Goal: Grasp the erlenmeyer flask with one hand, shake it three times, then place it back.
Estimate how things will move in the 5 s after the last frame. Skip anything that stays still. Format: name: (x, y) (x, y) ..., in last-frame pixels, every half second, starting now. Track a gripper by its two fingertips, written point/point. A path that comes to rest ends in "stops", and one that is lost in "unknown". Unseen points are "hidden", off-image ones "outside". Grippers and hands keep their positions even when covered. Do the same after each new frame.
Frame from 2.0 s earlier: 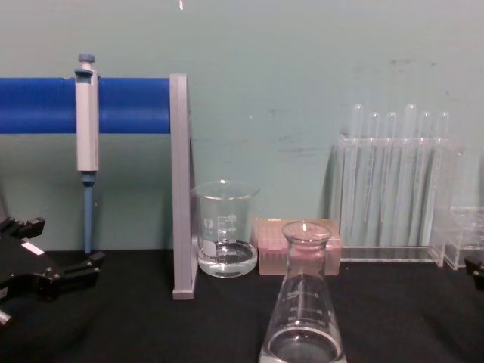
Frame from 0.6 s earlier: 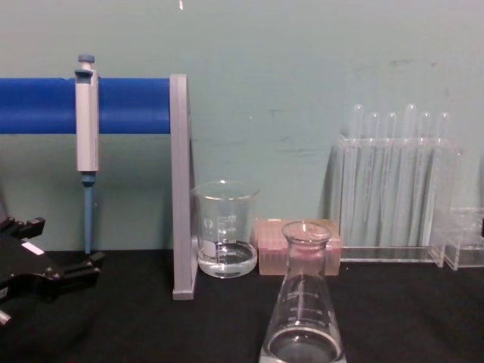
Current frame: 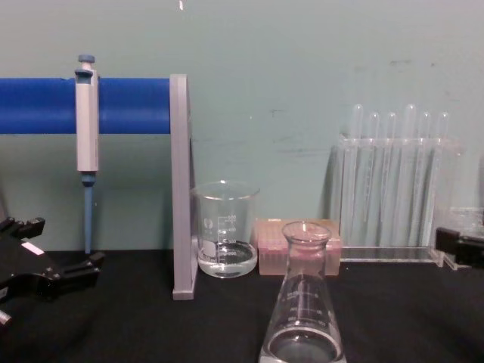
glass erlenmeyer flask: (304, 306) (304, 306) (304, 306) (304, 306) (304, 306) (304, 306) (304, 306) (304, 306) (304, 305) (305, 305) (312, 295)
robot's right gripper: (441, 235)/outside (395, 245)/(436, 214) (359, 254)/(396, 221) (330, 265)/(364, 230) (302, 267)/(336, 234) (283, 268)/(317, 235) (276, 264)/(309, 233) (276, 264)/(310, 232) (280, 258)/(304, 236) (285, 255)/(300, 240) (287, 252)/(302, 238)

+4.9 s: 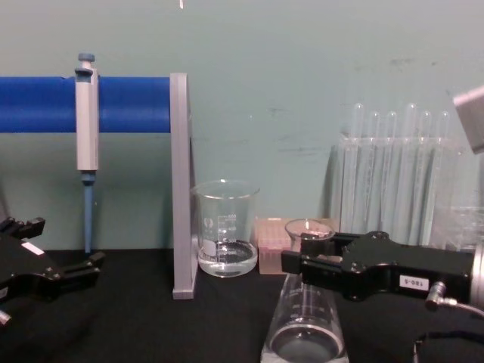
glass erlenmeyer flask: (306, 304) (334, 258) (353, 233) (347, 231) (316, 244) (282, 266) (286, 258) (351, 228) (427, 222) (445, 220) (391, 224)
robot's right gripper: (285, 255)/(300, 240) (316, 197)/(335, 188) (344, 165)/(365, 158) (344, 164)/(366, 157) (302, 173)/(323, 163) (261, 192)/(279, 179) (262, 188)/(281, 176) (337, 164)/(359, 156) (423, 161)/(446, 157) (442, 159)/(466, 155) (384, 161)/(406, 155)

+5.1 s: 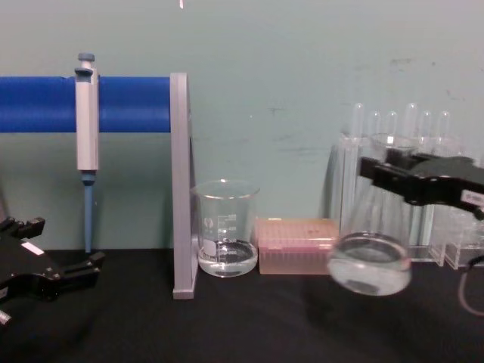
glass erlenmeyer flask: (377, 225) (318, 242) (309, 246) (341, 232) (381, 228) (420, 224) (420, 224) (360, 232) (331, 236) (322, 240) (320, 249)
robot's right gripper: (366, 162)/(388, 155) (300, 175)/(320, 165) (288, 178)/(307, 168) (334, 165)/(355, 157) (432, 163)/(456, 157) (451, 163)/(475, 157) (412, 161)/(435, 155) (341, 166)/(363, 158) (309, 169)/(329, 160) (307, 171)/(328, 162) (304, 173)/(324, 164)

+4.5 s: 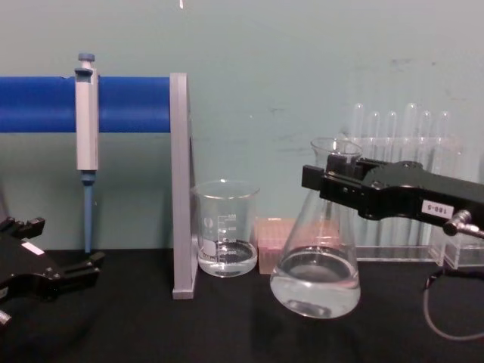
glass erlenmeyer flask: (322, 240) (320, 249) (318, 259) (316, 275) (312, 291) (307, 297) (305, 302) stops
robot's right gripper: (307, 171)/(328, 162) (304, 173)/(324, 164) (302, 189)/(322, 179) (298, 209)/(317, 198) (292, 229)/(311, 217) (287, 236)/(305, 224) (283, 246)/(301, 234) (281, 252)/(300, 239) stops

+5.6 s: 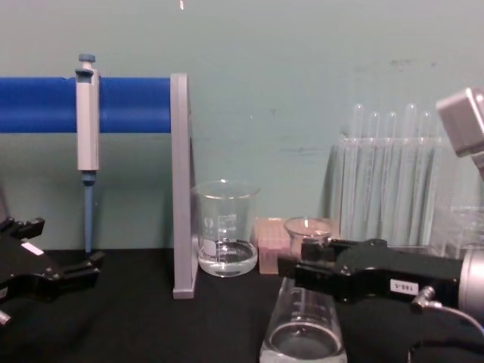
robot's right gripper: (282, 258)/(301, 245) (273, 264)/(310, 239) (272, 263)/(311, 236) (272, 263)/(311, 236) (271, 265)/(310, 236) (287, 262)/(325, 233) (324, 260)/(363, 232) (367, 241)/(410, 220) (387, 215)/(437, 198) (379, 220)/(433, 208) (382, 230)/(437, 219)

